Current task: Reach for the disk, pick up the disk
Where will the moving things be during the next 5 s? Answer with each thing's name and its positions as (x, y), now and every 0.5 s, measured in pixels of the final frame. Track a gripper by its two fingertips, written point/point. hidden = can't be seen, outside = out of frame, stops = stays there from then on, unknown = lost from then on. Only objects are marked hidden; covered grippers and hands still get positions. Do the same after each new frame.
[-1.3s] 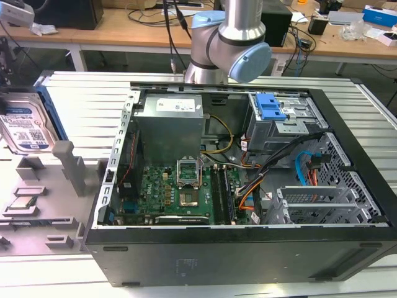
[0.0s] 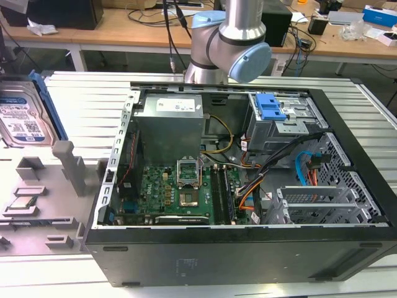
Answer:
hard disk in blue caddy: (25, 112) (23, 107) (20, 102) (18, 96) (15, 89) (12, 83) (9, 76) (6, 68) (4, 60) (2, 51) (1, 44)

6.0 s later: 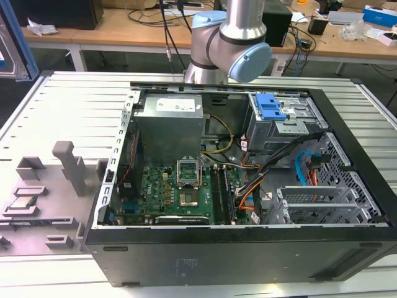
hard disk in blue caddy: (0, 30) (6, 29) (11, 28) (21, 27) (46, 27) (63, 27) (82, 27) (102, 28) (118, 28) (133, 29) (141, 31)
black robot gripper: outside outside outside outside (15, 3)/(19, 0) (28, 3)/(32, 0) (50, 4)/(53, 0) (73, 5)/(76, 0) (92, 6)/(94, 0) (110, 7)/(112, 1) (119, 10)/(121, 3)

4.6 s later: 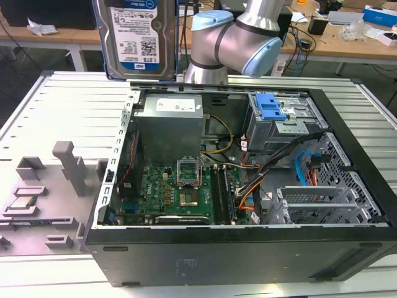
hard disk in blue caddy: (136, 29) (142, 32) (148, 34) (153, 36) (158, 40) (165, 41) (171, 41) (175, 41) (185, 42) (192, 42) (202, 42)
black robot gripper: (114, 7)/(115, 1) (120, 10)/(122, 3) (126, 14)/(128, 6) (132, 18)/(134, 9) (137, 23)/(139, 14) (146, 24)/(147, 15) (152, 25)/(153, 16) (156, 25)/(158, 16) (167, 26)/(168, 16) (175, 26)/(176, 17) (186, 26)/(186, 17)

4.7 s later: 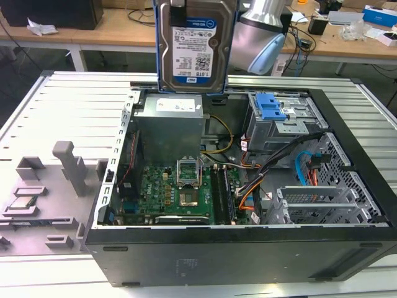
hard disk in blue caddy: (195, 42) (206, 42) (217, 42) (228, 42) (237, 43) (245, 43) (253, 43) (261, 43) (261, 43) (262, 45) (264, 47)
black robot gripper: (178, 26)/(179, 17) (191, 27)/(191, 17) (204, 27)/(203, 18) (216, 27)/(215, 18) (225, 28)/(224, 19) (234, 29)/(233, 19) (242, 29)/(241, 20) (251, 30)/(249, 21) (251, 30)/(249, 21) (251, 31)/(249, 22) (252, 34)/(251, 24)

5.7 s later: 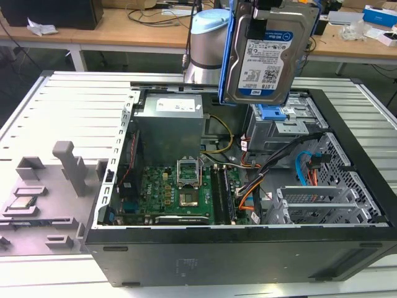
hard disk in blue caddy: (267, 53) (270, 58) (273, 63) (276, 68) (278, 72) (281, 76) (283, 81) (286, 85) (288, 89) (291, 94) (295, 100)
black robot gripper: (255, 39)/(253, 30) (258, 44)/(255, 34) (260, 49)/(258, 39) (263, 55)/(261, 44) (265, 59)/(263, 48) (267, 64)/(265, 53) (270, 68)/(267, 57) (272, 73)/(269, 62) (274, 78)/(271, 67) (277, 83)/(274, 71) (280, 90)/(277, 78)

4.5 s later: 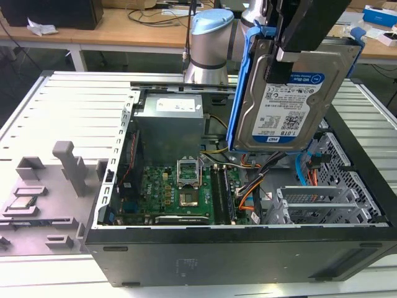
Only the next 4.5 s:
hard disk in blue caddy: (291, 94) (295, 100) (298, 106) (301, 113) (301, 121) (305, 127) (313, 130) (322, 131) (332, 132) (344, 132)
black robot gripper: (277, 83)/(274, 71) (280, 90)/(277, 78) (283, 98)/(280, 85) (287, 105)/(283, 92) (288, 114)/(284, 101) (291, 121)/(288, 108) (300, 125)/(297, 111) (310, 126)/(306, 112) (322, 126)/(317, 113) (334, 127)/(329, 114)

